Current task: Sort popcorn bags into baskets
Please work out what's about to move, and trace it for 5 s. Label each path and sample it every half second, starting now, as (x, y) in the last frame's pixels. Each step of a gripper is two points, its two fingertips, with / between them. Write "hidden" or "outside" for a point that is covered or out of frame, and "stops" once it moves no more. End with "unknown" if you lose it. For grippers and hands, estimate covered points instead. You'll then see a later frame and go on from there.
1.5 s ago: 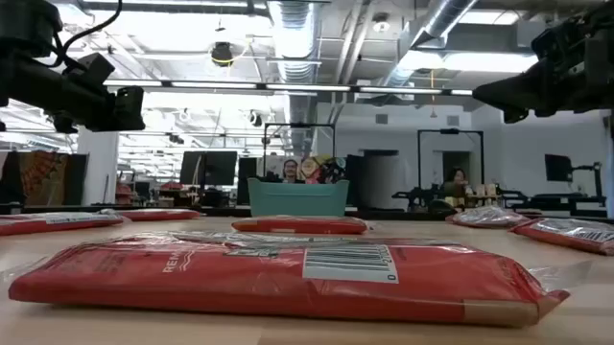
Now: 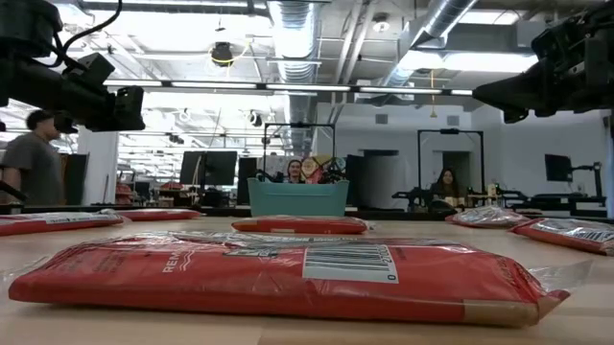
robot's left gripper: (144, 125)/(144, 125) (144, 125)/(144, 125) (144, 122)/(144, 122) (148, 124)/(148, 124) (149, 124)/(149, 124) (143, 124)/(143, 124) (139, 124)/(139, 124) (128, 136)/(128, 136) (162, 129)/(162, 129) (170, 138)/(170, 138) (173, 136)/(173, 136)
robot's right gripper: (477, 94)/(472, 97) (477, 94)/(472, 97) (473, 98)/(470, 101) (469, 108)/(467, 109) (469, 101)/(467, 106) (466, 95)/(466, 100) (468, 108)/(471, 112) (474, 112)/(482, 118) (470, 95)/(477, 105) (471, 137)/(478, 146) (468, 146)/(482, 155)

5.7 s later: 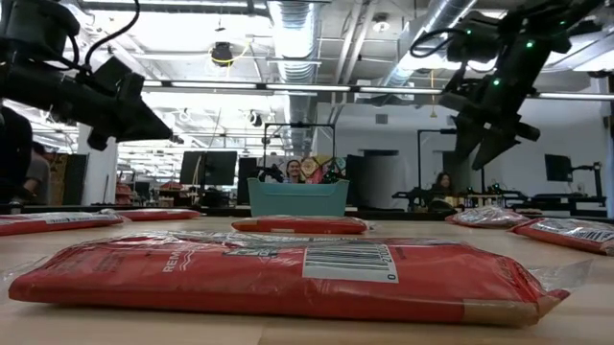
red popcorn bag: (153, 215) (153, 215) (153, 215) (153, 215) (153, 215) (153, 215) (153, 215) (153, 214) (151, 214) (147, 213) (158, 195)
robot's left gripper: (171, 134)/(172, 133) (176, 106)/(177, 105) (170, 106)/(178, 100) (180, 114)/(186, 105) (151, 172)/(162, 174) (147, 206)/(156, 212) (148, 212)/(153, 216) (149, 212)/(158, 217) (133, 229)/(135, 230) (154, 215)/(154, 215) (172, 183)/(172, 183)
robot's right gripper: (455, 165)/(474, 171) (434, 142)/(451, 151) (429, 120)/(446, 128) (434, 132)/(450, 139) (437, 155)/(451, 159) (439, 152)/(453, 154) (441, 152)/(454, 155) (435, 151)/(449, 153) (432, 149)/(446, 152) (432, 145)/(444, 147) (432, 144)/(443, 145)

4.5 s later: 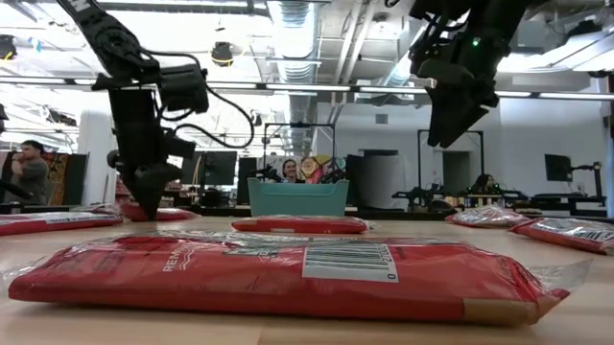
red popcorn bag: (147, 213) (158, 195) (170, 177) (197, 142) (239, 97) (192, 202) (179, 228) (187, 227) (210, 212) (207, 156) (194, 107)
robot's left gripper: (154, 215)/(154, 215) (172, 183)/(172, 183) (176, 151)/(176, 151) (197, 101)/(197, 101) (233, 40)/(233, 40) (238, 94)/(238, 94) (151, 149)/(135, 143) (125, 231)/(71, 246) (107, 250)/(106, 251) (184, 71)/(184, 71) (206, 31)/(206, 31)
robot's right gripper: (432, 145)/(444, 147) (432, 144)/(443, 145) (421, 135)/(431, 136) (384, 108)/(394, 114) (340, 21)/(341, 38) (358, 65)/(362, 77) (351, 123)/(354, 130) (340, 113)/(345, 123) (341, 108)/(345, 119) (315, 78)/(308, 88) (289, 76)/(292, 89)

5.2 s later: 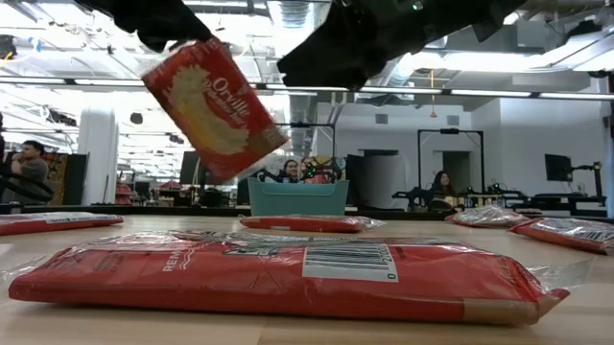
red popcorn bag: (213, 108) (207, 74) (203, 61) (203, 59) (207, 51) (236, 57) (279, 85) (303, 107) (306, 103) (305, 106) (303, 111)
robot's left gripper: (213, 31)/(213, 31) outside outside outside outside outside (232, 59)/(225, 37) (265, 55)/(262, 22) (311, 68)/(309, 55) (309, 74)/(309, 73) (299, 82)/(299, 82)
robot's right gripper: (282, 68)/(287, 83) (270, 84)/(278, 100) (257, 93)/(270, 106) (256, 73)/(267, 83) (253, 75)/(260, 88) (272, 90)/(272, 91) (340, 89)/(340, 90) (353, 103)/(353, 104) (358, 97)/(358, 98) (355, 93)/(355, 95) (337, 76)/(342, 82)

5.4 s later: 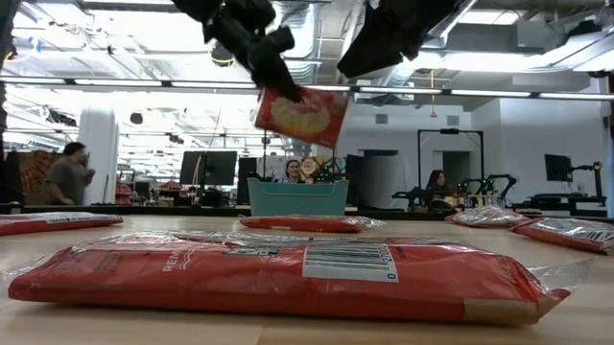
red popcorn bag: (302, 115) (303, 154) (304, 185) (299, 194) stops
robot's left gripper: (302, 100)/(302, 100) (305, 157)/(305, 157) (304, 174)/(304, 174) (297, 183)/(297, 182) (289, 172)/(291, 172) (278, 125)/(278, 121) (219, 82)/(219, 82) (175, 136)/(175, 135) (198, 164)/(200, 160) (194, 169)/(196, 165) (75, 204)/(78, 204)
robot's right gripper: (342, 68)/(349, 75) (357, 69)/(363, 73) (360, 73)/(366, 77) (360, 76)/(367, 79) (358, 82)/(365, 85) (326, 76)/(332, 85) (309, 95)/(313, 108) (258, 148)/(265, 153) (317, 201)/(327, 201) (306, 186)/(311, 188) (288, 168)/(294, 171)

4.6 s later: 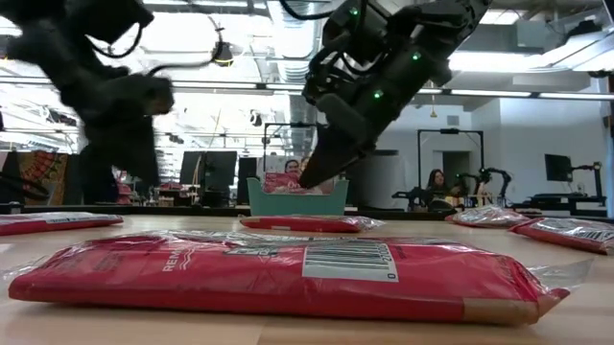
red popcorn bag: (50, 223) (50, 223) (49, 221) (46, 222) (46, 222) (46, 222) (45, 222) (44, 221) (44, 221) (46, 221) (69, 209)
robot's left gripper: (158, 187)/(161, 183) (61, 220)/(63, 223) (38, 230)/(38, 230) (113, 152)/(113, 152) (63, 189)/(67, 195) (28, 206)/(33, 225) (58, 210)/(58, 210) (112, 146)/(112, 146) (23, 170)/(17, 186) outside (5, 230)/(5, 230)
robot's right gripper: (302, 182)/(307, 184) (288, 168)/(294, 171) (288, 168)/(294, 171) (287, 166)/(293, 170) (285, 164)/(291, 167) (286, 166)/(291, 169) (284, 164)/(290, 167) (285, 139)/(291, 141) (286, 140)/(292, 143) (290, 145)/(295, 147) (290, 145)/(295, 147)

